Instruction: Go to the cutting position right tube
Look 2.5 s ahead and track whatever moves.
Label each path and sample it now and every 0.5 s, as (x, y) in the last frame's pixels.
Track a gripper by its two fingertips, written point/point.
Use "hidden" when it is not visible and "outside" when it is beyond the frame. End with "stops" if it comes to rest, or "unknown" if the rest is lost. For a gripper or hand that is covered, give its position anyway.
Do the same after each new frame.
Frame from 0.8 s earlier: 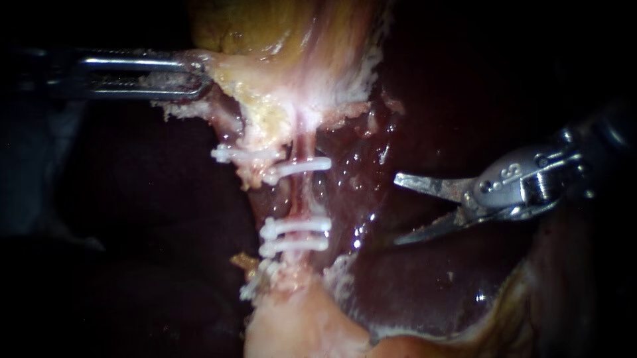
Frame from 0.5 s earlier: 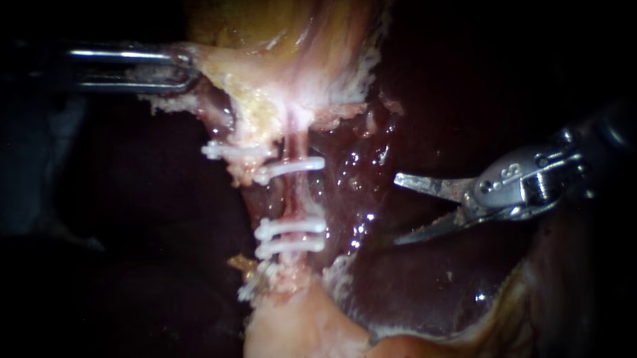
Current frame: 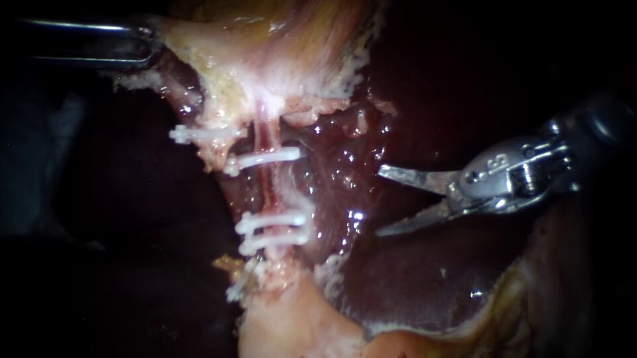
reddish tube with three white clips: (271, 187) (272, 187) (271, 187) (268, 188) (262, 191) (257, 194)
right gripper: (379, 170)/(376, 234) (313, 173)/(307, 230) (276, 177)/(273, 232) (244, 180)/(248, 235) (220, 186)/(224, 239) (200, 191)/(205, 243)

